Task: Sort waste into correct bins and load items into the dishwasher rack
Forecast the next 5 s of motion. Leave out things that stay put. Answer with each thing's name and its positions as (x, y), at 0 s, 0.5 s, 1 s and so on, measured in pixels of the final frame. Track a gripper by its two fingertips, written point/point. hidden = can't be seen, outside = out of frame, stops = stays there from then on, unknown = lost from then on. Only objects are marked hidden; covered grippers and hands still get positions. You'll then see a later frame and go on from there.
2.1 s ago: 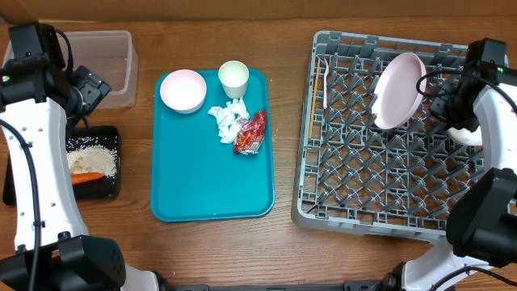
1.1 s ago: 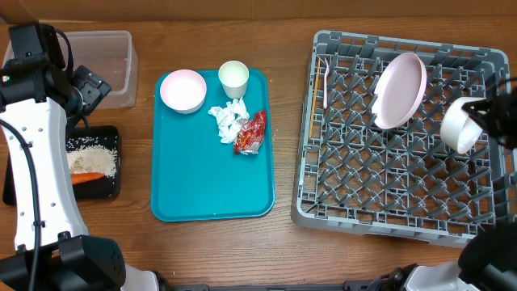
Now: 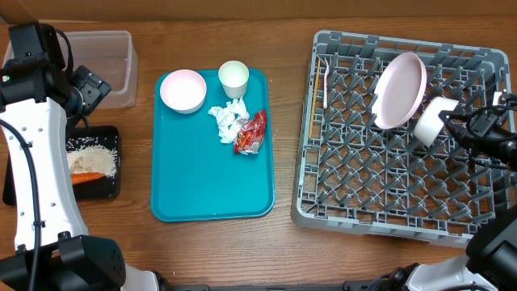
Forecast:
grey dishwasher rack: (406, 137) (406, 137) (409, 143) (411, 145) stops
white bowl: (435, 121) (440, 122) (448, 136) (452, 159) (451, 176) stops
pink plate: (399, 91) (399, 91) (409, 95) (415, 98) stops
pink plastic fork: (326, 82) (326, 82) (338, 80) (345, 79) stops
wooden chopstick: (314, 98) (314, 98) (325, 95) (331, 93) stops
robot's right gripper: (439, 114)/(439, 114) (444, 113)/(444, 113) (459, 127)/(459, 127) (489, 143)/(494, 151) (423, 128)/(448, 148) (312, 123)/(354, 132) (271, 137)/(311, 146) (284, 146)/(314, 154) (290, 155)/(311, 160) (299, 157)/(308, 158) (303, 163)/(311, 161)

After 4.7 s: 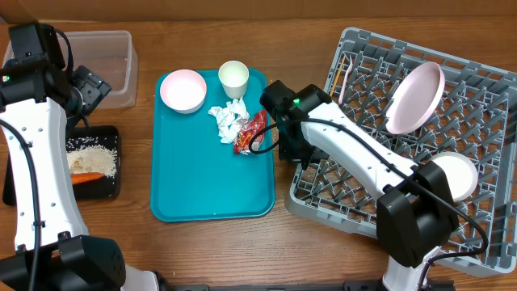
grey dishwasher rack: (411, 145) (414, 145) (425, 127) (436, 109) (413, 104) (395, 103) (392, 101) stops
white bowl: (451, 176) (454, 174) (467, 151) (479, 130) (454, 119) (434, 111) (431, 107) stops
pink plate: (415, 98) (414, 98) (423, 80) (433, 62) (402, 58) (378, 56) (373, 54) stops
pink plastic fork: (346, 78) (343, 81) (350, 68) (359, 55) (328, 59) (304, 63) (300, 64) stops
wooden chopstick: (331, 93) (330, 95) (339, 80) (349, 67) hidden hidden hidden hidden hidden hidden hidden
robot's right gripper: (301, 159)/(310, 159) (305, 168)/(314, 165) (326, 152)/(331, 151) (341, 134)/(344, 133) (324, 140)/(327, 139) (303, 151)/(306, 150) (292, 140)/(331, 136) (443, 68)/(488, 92) (506, 122)/outside (504, 144)/(515, 167) (505, 159)/(511, 173)

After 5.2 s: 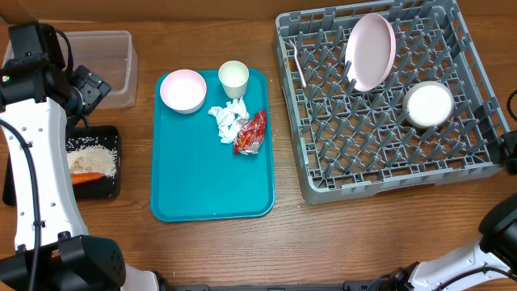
robot's right gripper: (505, 162)/(508, 170) (504, 166)/(506, 171) (505, 171)/(506, 174) (505, 172)/(506, 176) outside outside (447, 86)/(471, 110) (323, 102)/(332, 103) (313, 109)/(315, 109) (326, 110)/(326, 110) (310, 107)/(351, 111)

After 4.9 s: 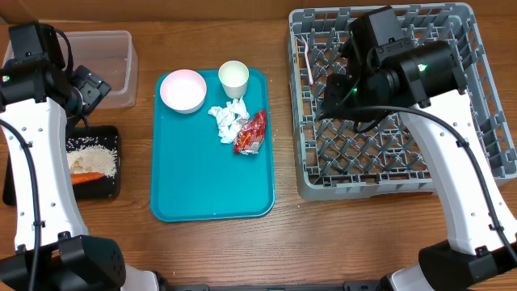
red snack wrapper: (250, 134) (250, 134) (250, 134) (250, 134) (250, 134) (250, 134) (250, 134) (250, 134) (250, 134) (247, 120) (241, 95)
robot's left gripper: (67, 130)/(97, 94) (67, 130)/(97, 94) (67, 130)/(96, 94) (67, 130)/(97, 94) (67, 130)/(97, 94) (65, 122)/(93, 85) (75, 121)/(103, 84) (155, 122)/(190, 99) (211, 135)/(248, 130) (234, 151)/(265, 146) (242, 155)/(242, 155)
robot's right gripper: (320, 109)/(341, 111) (311, 104)/(350, 108) (315, 100)/(343, 103) (304, 90)/(347, 94) (262, 99)/(302, 99) (246, 108)/(285, 106) (238, 113)/(277, 109) (280, 83)/(318, 88) (320, 66)/(358, 78) stops

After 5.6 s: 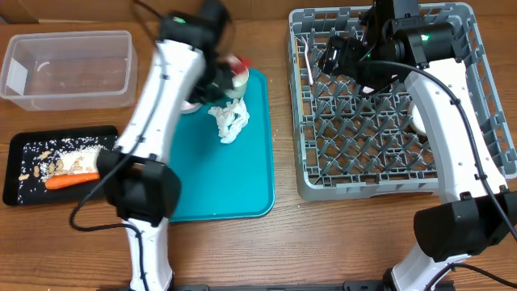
red snack wrapper: (234, 66) (103, 11) (95, 63) (98, 89) (104, 92) stops
crumpled white napkin: (229, 120) (229, 120) (229, 120) (229, 120) (229, 120) (229, 121) (226, 131) (225, 108) (181, 47) (111, 57) (97, 66)
white paper cup: (233, 79) (233, 79) (233, 79) (233, 79) (233, 79) hidden (242, 89) (245, 109) (249, 128) stops
robot's left gripper: (216, 99)/(216, 99) (104, 50)/(106, 49) (55, 84)/(80, 57) (144, 88)/(167, 69) (209, 111)/(240, 109) (216, 118)/(245, 125) (226, 132)/(227, 132) (222, 109)/(223, 109) (188, 63)/(188, 63) (72, 36)/(87, 26) (57, 70)/(95, 50)

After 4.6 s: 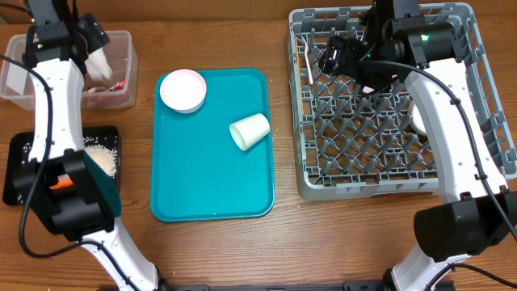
robot's left gripper: (60, 50)/(93, 30) (60, 79)/(97, 56) (48, 136)/(78, 99) (91, 125)/(122, 91) (142, 112)/(168, 79) (149, 121)/(172, 90) (121, 119)/(146, 87) (40, 147)/(59, 106) (46, 161)/(66, 120) (49, 170)/(70, 129) (51, 172)/(72, 131)
robot's right gripper: (320, 66)/(358, 78) (320, 66)/(358, 78) (320, 66)/(357, 78) (304, 62)/(337, 77) (304, 62)/(336, 77) (303, 62)/(336, 77) (304, 62)/(336, 77) (284, 41)/(313, 53) (189, 82)/(233, 71) (176, 77)/(215, 64) (182, 88)/(211, 78)

